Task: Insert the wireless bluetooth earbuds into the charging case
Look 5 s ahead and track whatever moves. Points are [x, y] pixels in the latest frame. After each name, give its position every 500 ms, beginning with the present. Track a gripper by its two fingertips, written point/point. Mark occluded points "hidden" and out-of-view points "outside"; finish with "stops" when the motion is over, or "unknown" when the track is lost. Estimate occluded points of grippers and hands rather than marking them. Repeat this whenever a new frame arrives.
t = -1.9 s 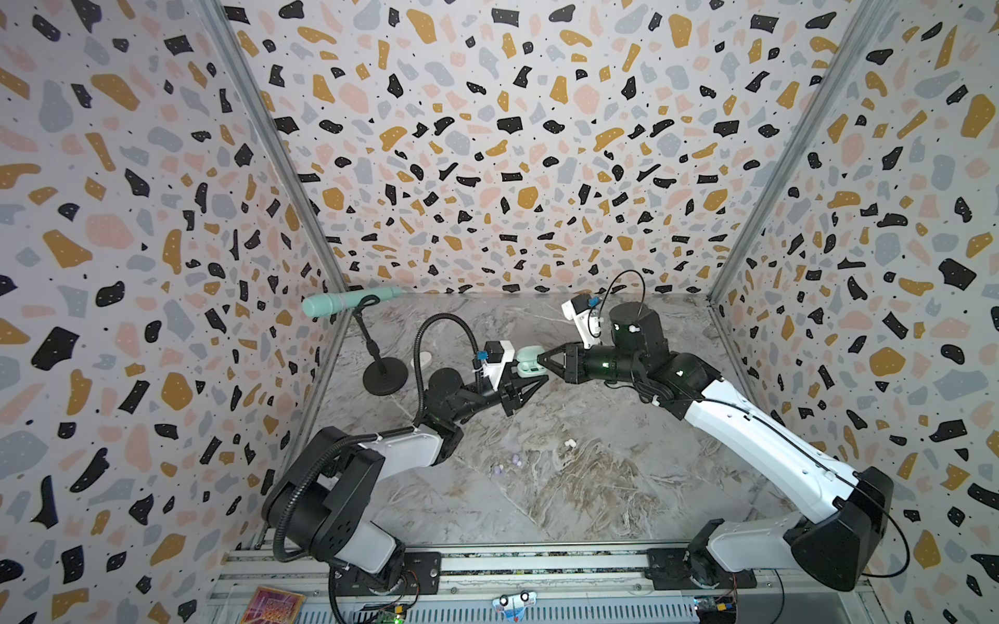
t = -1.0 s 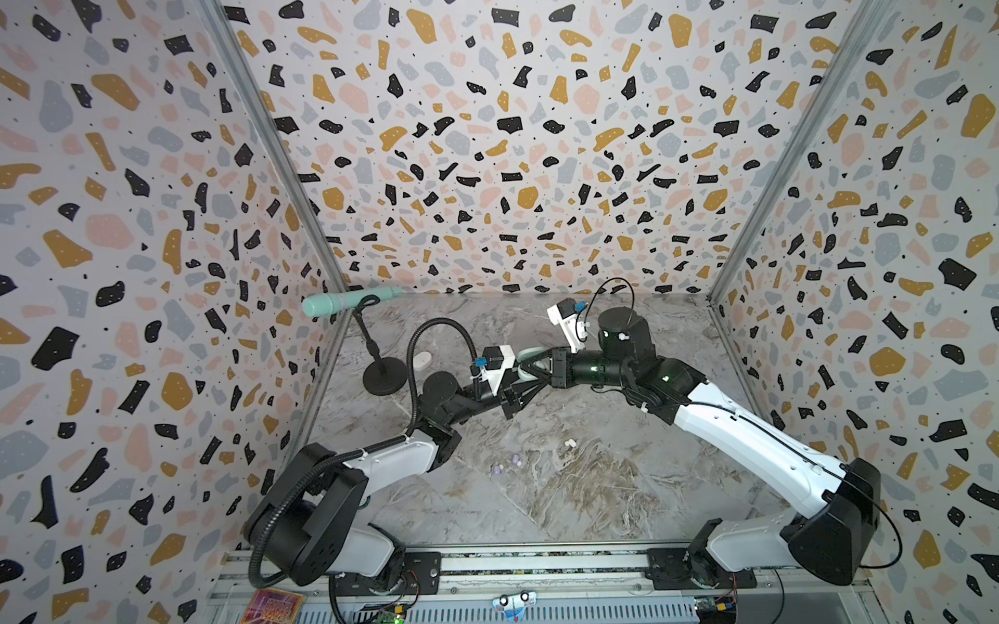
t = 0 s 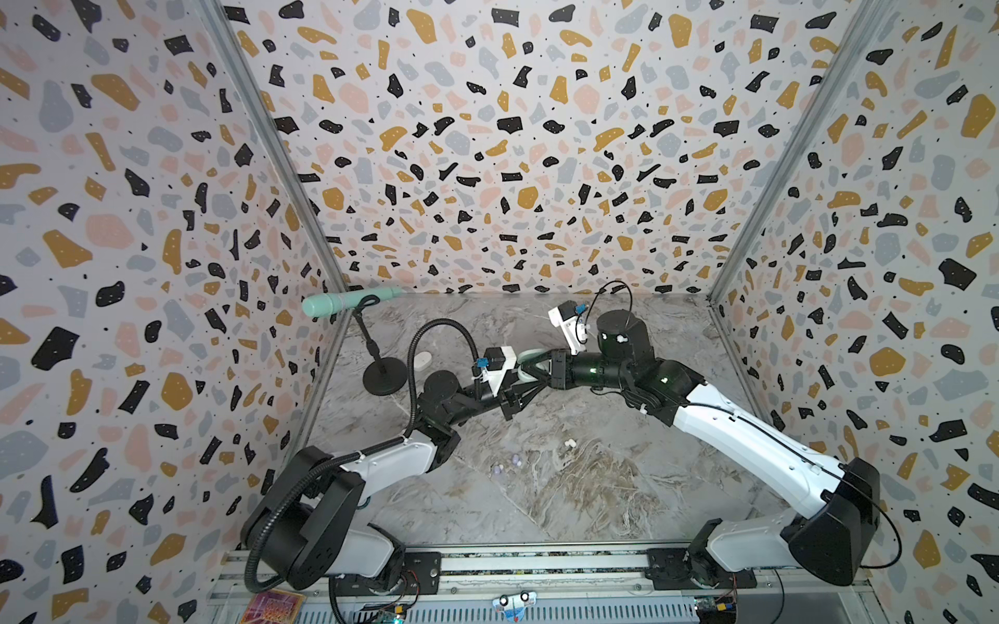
robot's left gripper: [541, 365]/[549, 381] [541, 366]/[548, 382] [540, 365]/[548, 380] [540, 364]/[548, 379] [540, 363]/[548, 378] [540, 363]/[548, 379] [540, 363]/[548, 378] [532, 354]/[552, 386] [494, 358]/[528, 377] [479, 356]/[516, 370] [477, 356]/[514, 370]
robot's right gripper: [521, 366]/[527, 366] [524, 367]/[531, 366] [533, 360]/[545, 360] [531, 332]/[546, 330] [531, 364]/[546, 361] [522, 366]/[550, 360] [515, 372]/[539, 365] [520, 370]/[543, 364] [611, 380]/[634, 383] [638, 424]/[661, 432] [638, 433]/[661, 441]

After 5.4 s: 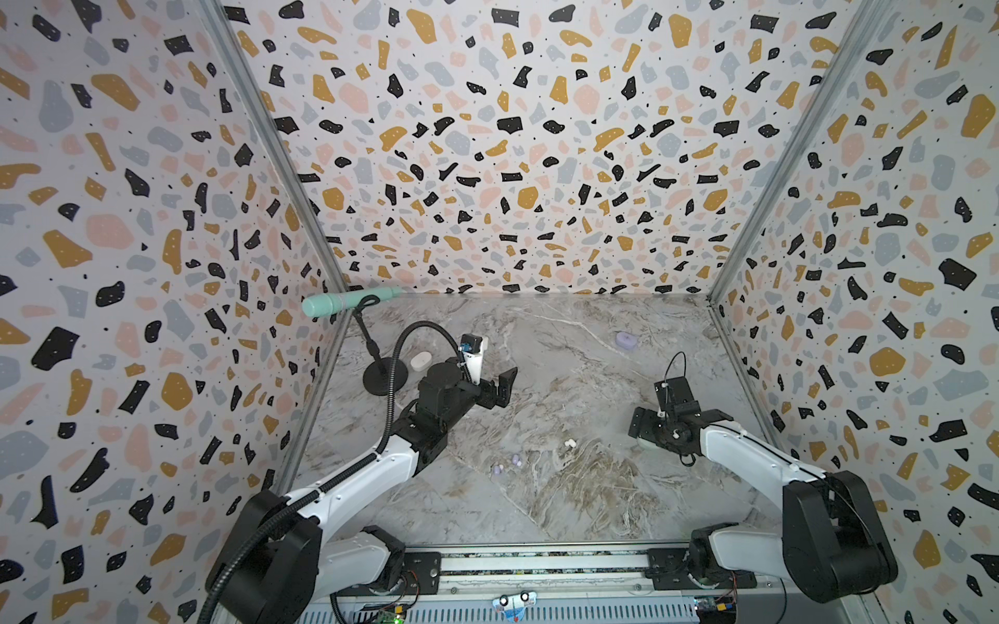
purple charging case: [626, 339] [626, 339] hidden hidden hidden hidden hidden hidden hidden [554, 413] [546, 417]
robot's left gripper: [477, 356]/[514, 369] [477, 356]/[514, 369] [479, 357]/[515, 370] [479, 357]/[515, 370] [479, 357]/[516, 370] [479, 356]/[515, 370] [480, 356]/[516, 370] [492, 361]/[525, 381] [522, 379]/[545, 414] [540, 400]/[552, 439] [544, 405]/[553, 434]
robot's right gripper: [633, 426]/[667, 439] [621, 379]/[656, 394] [613, 346]/[645, 361] [612, 336]/[641, 350] [613, 334]/[639, 346] [617, 335]/[638, 345] [617, 336]/[635, 344] [605, 346]/[625, 353] [570, 380]/[587, 383] [543, 411]/[556, 411] [536, 414]/[549, 414]

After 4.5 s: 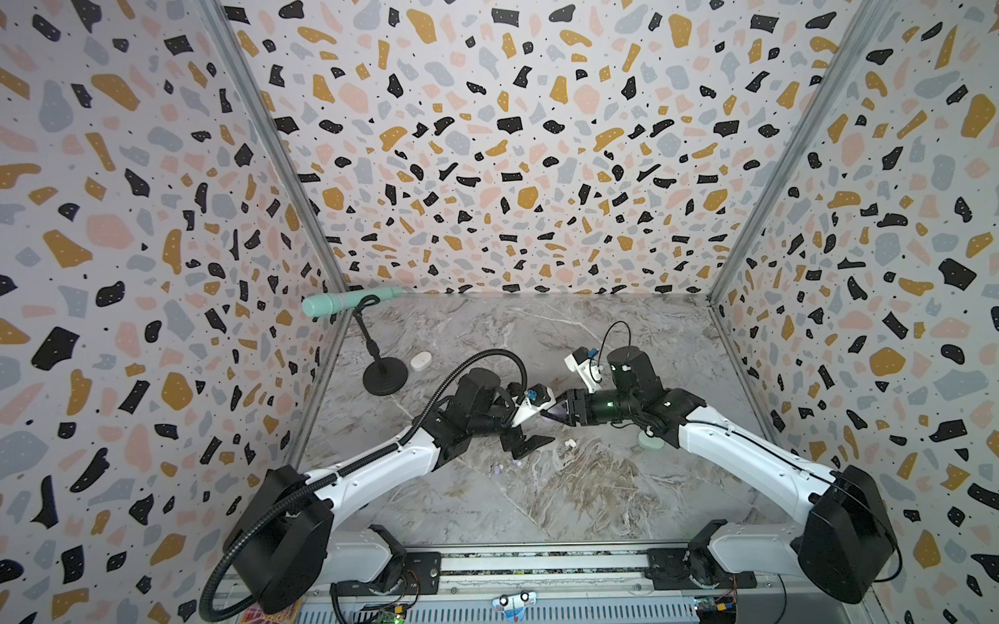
robot's left gripper: [540, 400]/[552, 439] [544, 405]/[553, 434] [545, 407]/[552, 431] [546, 407]/[552, 429] [546, 408]/[552, 427] [546, 410]/[552, 427] [559, 415]/[564, 432] [568, 419]/[571, 436] stops
robot's right gripper: [543, 411]/[556, 411] [536, 414]/[549, 414] [534, 410]/[547, 412] [533, 411]/[546, 413] [533, 411]/[545, 414] [531, 409]/[549, 413] [569, 411]/[591, 403] [564, 438]/[585, 412] [565, 437]/[585, 411] [563, 433]/[582, 407] [566, 422]/[588, 398]

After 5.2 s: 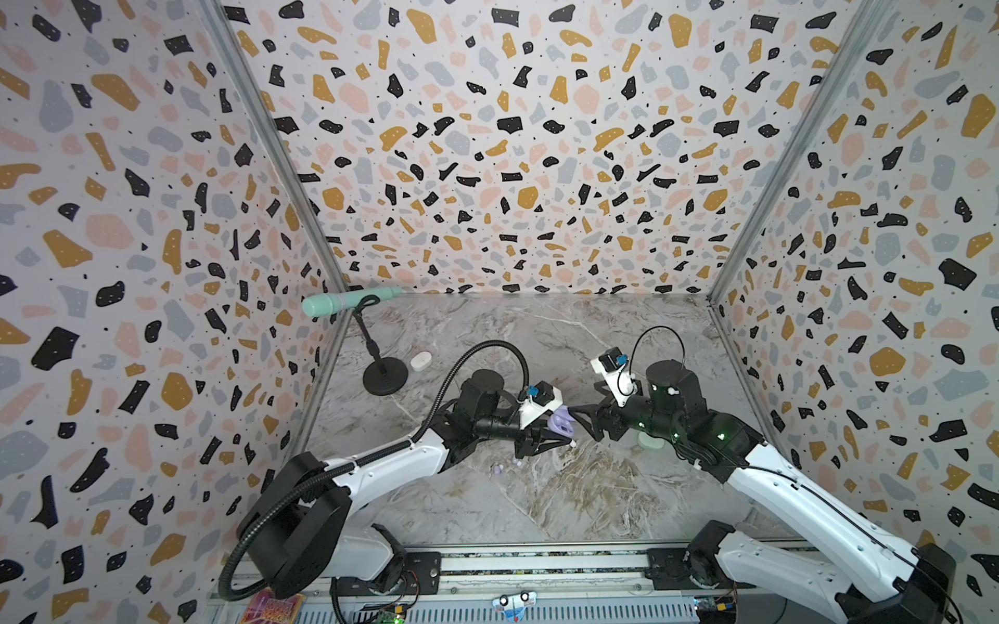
purple charging case: [562, 421] [558, 413] [532, 385] [501, 349] [492, 334] [490, 330] [490, 329] [490, 329] [490, 329] [499, 336] [515, 348]
robot's left gripper: [567, 425]/[570, 442] [568, 425]/[571, 442] [534, 391]/[541, 405] [507, 357]/[515, 367] [500, 339]/[508, 348] [499, 335]/[507, 344] [499, 334]/[507, 344] [499, 335]/[507, 344] [500, 335]/[507, 344] [502, 337]/[509, 346] [524, 356]/[531, 367]
robot's right gripper: [570, 408]/[595, 387] [572, 404]/[598, 383] [570, 412]/[597, 396] [527, 444]/[553, 439] [507, 452]/[525, 451] [510, 461]/[525, 459] [509, 461]/[523, 459] [510, 460]/[520, 459] [512, 462]/[518, 461] [526, 449]/[532, 448] [557, 398]/[562, 399]

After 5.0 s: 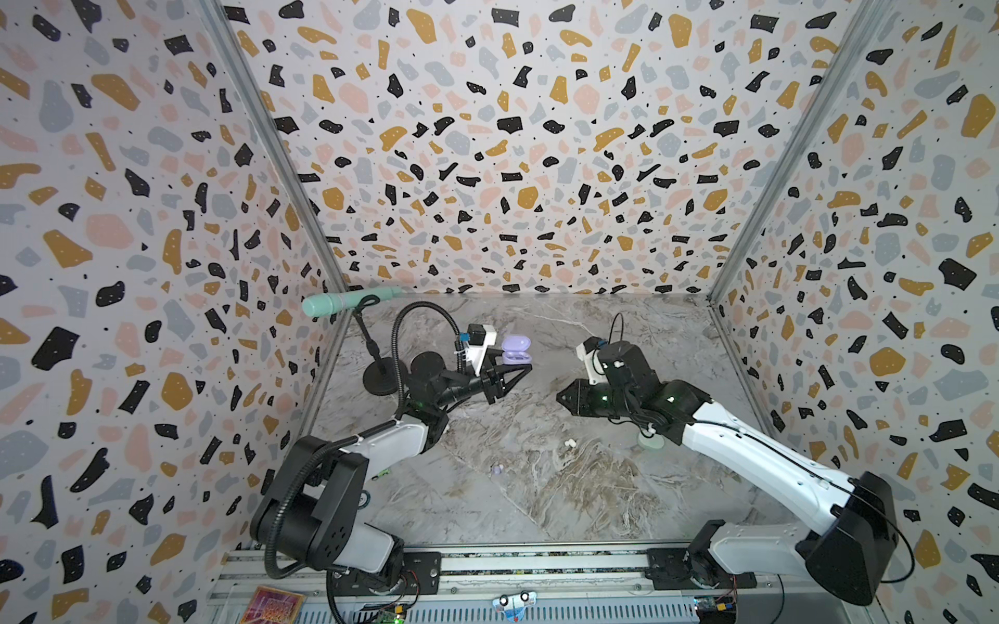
purple charging case: [515, 348] [541, 371] [551, 381] [553, 382] [552, 382] [551, 381] [528, 361] [505, 336] [501, 326] stops
purple earbud: hidden hidden [559, 385] [557, 386] [554, 388] [553, 388] [529, 369] [508, 343] [503, 332] stops
robot's left gripper: [524, 356]/[531, 367] [554, 380]/[559, 396] [562, 386]/[567, 403] [562, 385]/[567, 404] [562, 387]/[566, 406] [560, 385]/[565, 404] [541, 369]/[548, 385] [512, 336]/[520, 348] [509, 331]/[516, 341] stops
robot's right gripper: [557, 398]/[562, 399] [570, 371]/[573, 370] [563, 381]/[566, 381] [557, 384]/[560, 383] [554, 386]/[561, 383] [553, 383]/[565, 380] [561, 394]/[574, 389] [518, 454]/[534, 446] [488, 471]/[507, 467] [489, 480]/[509, 472] [503, 473]/[522, 464]

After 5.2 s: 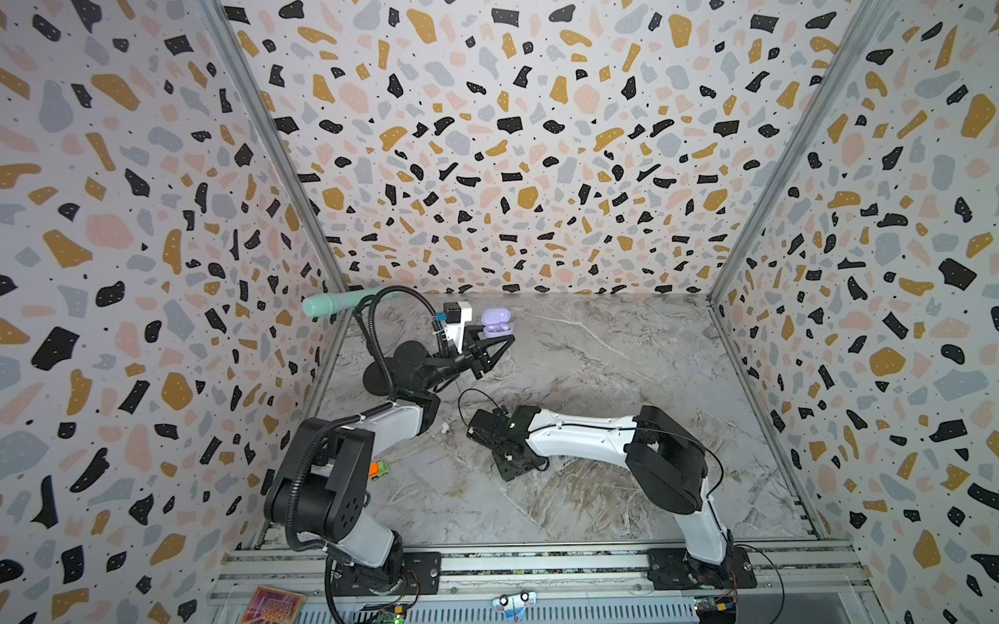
robot's right gripper: [511, 467]/[530, 458] [517, 464]/[536, 456] [506, 473]/[525, 464] [509, 455]/[526, 446] [504, 447]/[522, 438] [498, 453]/[515, 444] [489, 456]/[506, 446] [479, 459]/[497, 450] [464, 457]/[480, 450] [470, 465]/[483, 458] [472, 464]/[483, 459]

